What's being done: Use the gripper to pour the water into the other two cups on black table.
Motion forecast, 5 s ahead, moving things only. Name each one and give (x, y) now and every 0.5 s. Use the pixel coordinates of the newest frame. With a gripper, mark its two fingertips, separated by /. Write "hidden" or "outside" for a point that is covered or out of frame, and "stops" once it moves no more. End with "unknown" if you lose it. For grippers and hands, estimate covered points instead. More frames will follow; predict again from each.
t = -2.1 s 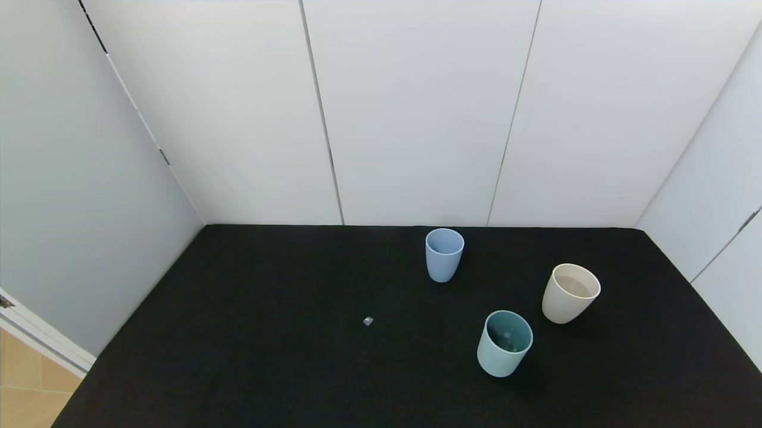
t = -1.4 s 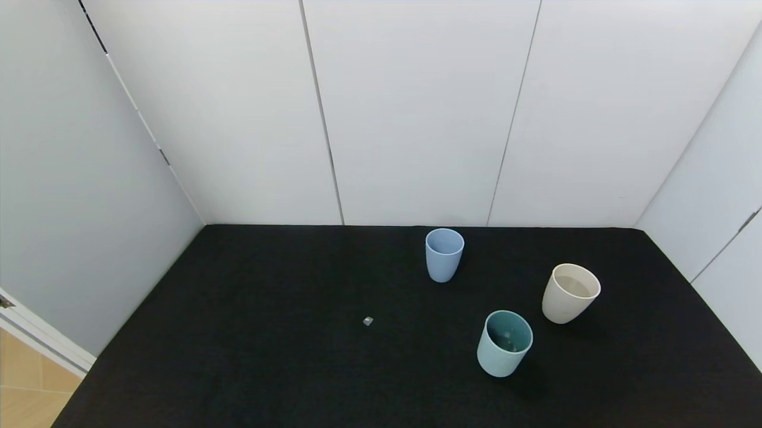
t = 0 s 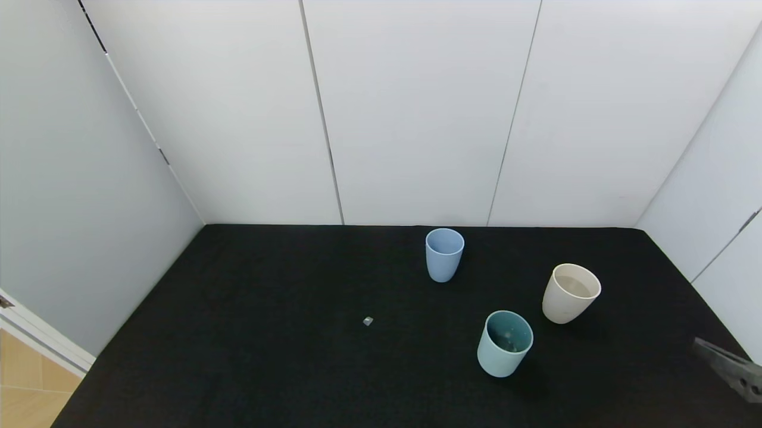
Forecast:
robot's right gripper: (701, 345)/outside (643, 347)/(707, 340) (610, 346)/(667, 337) (585, 339)/(637, 330) (571, 325)/(621, 317) (565, 322)/(614, 314) (557, 309)/(604, 303) (551, 300)/(597, 294) (551, 295)/(596, 290) (548, 293)/(592, 288) (549, 292)/(586, 288)

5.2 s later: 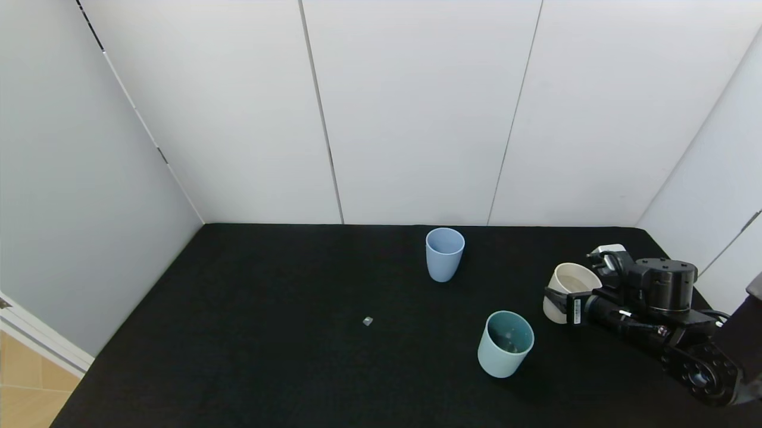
cream cup: (570, 294) (571, 294) (571, 289) (568, 270) (564, 244) (548, 221) (528, 218) (509, 220) (492, 222) (490, 221) (481, 219)
robot's right gripper: (551, 292)/(584, 288) (551, 291)/(584, 288) (551, 286)/(585, 282) (546, 269)/(580, 265) (542, 243)/(577, 236) (526, 221)/(561, 212) (506, 215)/(539, 202) (488, 222)/(518, 205) (477, 228)/(505, 206) (475, 229)/(500, 204) (469, 232)/(492, 205)

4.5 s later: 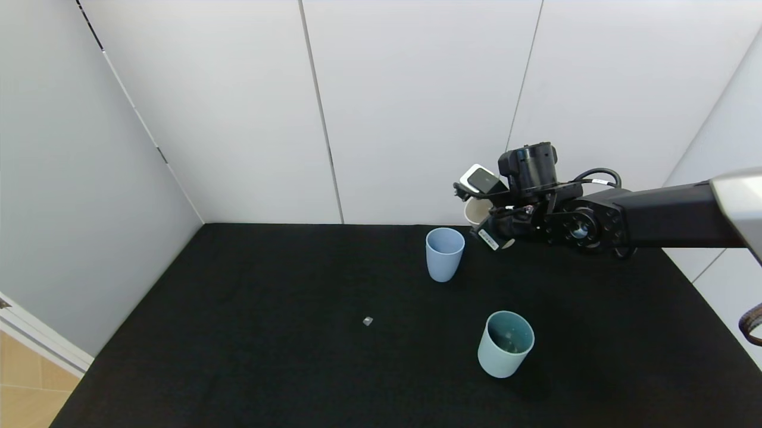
cream cup: (491, 221) (482, 219) (480, 217) (480, 214) (480, 212) (480, 211) (478, 210) (478, 209) (478, 208) (479, 208) (486, 210)
robot's right gripper: (475, 229)/(501, 204) (470, 231)/(493, 205) (469, 231)/(490, 203) (469, 227)/(490, 198) (471, 228)/(489, 198) (474, 224)/(490, 194) (474, 224)/(489, 193) (474, 224)/(487, 192) (473, 222)/(487, 190) (471, 223)/(488, 193) (471, 220)/(494, 193)

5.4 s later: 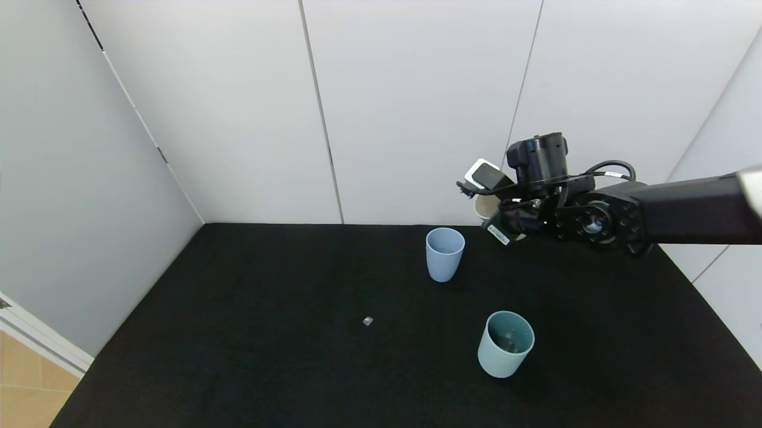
cream cup: (501, 214) (539, 225) (564, 243) (571, 260) (571, 278) (569, 287) (563, 291) (561, 292) (560, 294) stops
robot's right gripper: (487, 223)/(513, 196) (524, 236)/(553, 206) (552, 255)/(583, 223) (555, 273)/(585, 239) (557, 293)/(584, 256) (555, 303)/(576, 262) (548, 312)/(564, 269) (547, 314)/(559, 270) (549, 313)/(558, 269) stops

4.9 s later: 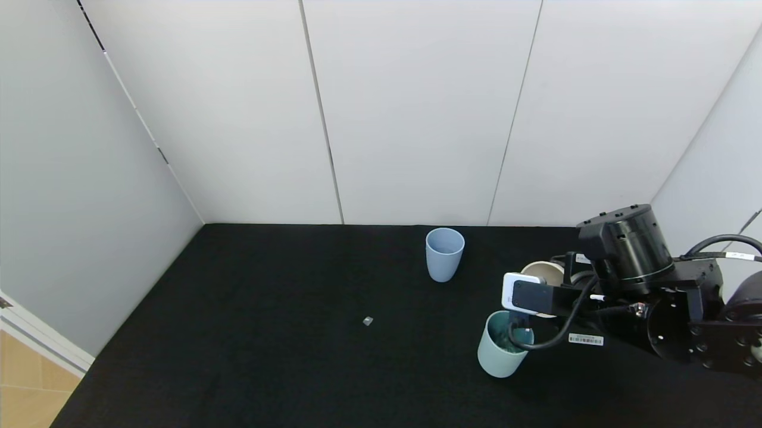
cream cup: (555, 291) (554, 290) (554, 292) (559, 286) (566, 279) (572, 272) (568, 269) (562, 266) (557, 270) (554, 275) (554, 278)
robot's right gripper: (550, 310)/(555, 264) (551, 308)/(555, 262) (551, 309)/(555, 263) (544, 315)/(551, 270) (528, 313)/(548, 273) (549, 284)/(577, 254) (555, 268)/(585, 250) (543, 270)/(572, 256) (538, 272)/(566, 261) (536, 277)/(564, 266) (533, 281)/(564, 268)

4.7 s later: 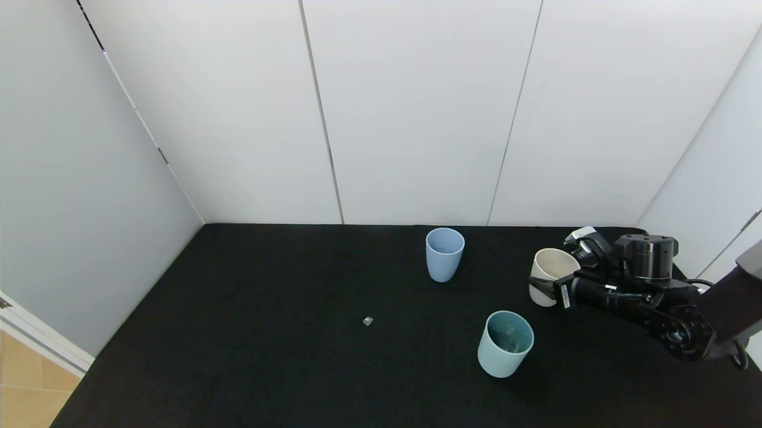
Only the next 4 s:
robot's right gripper: (535, 279)/(563, 268) (533, 281)/(566, 267) (538, 265)/(576, 252) (548, 251)/(590, 237) (585, 261)/(637, 247) (642, 310)/(707, 298) (719, 392)/outside outside outside

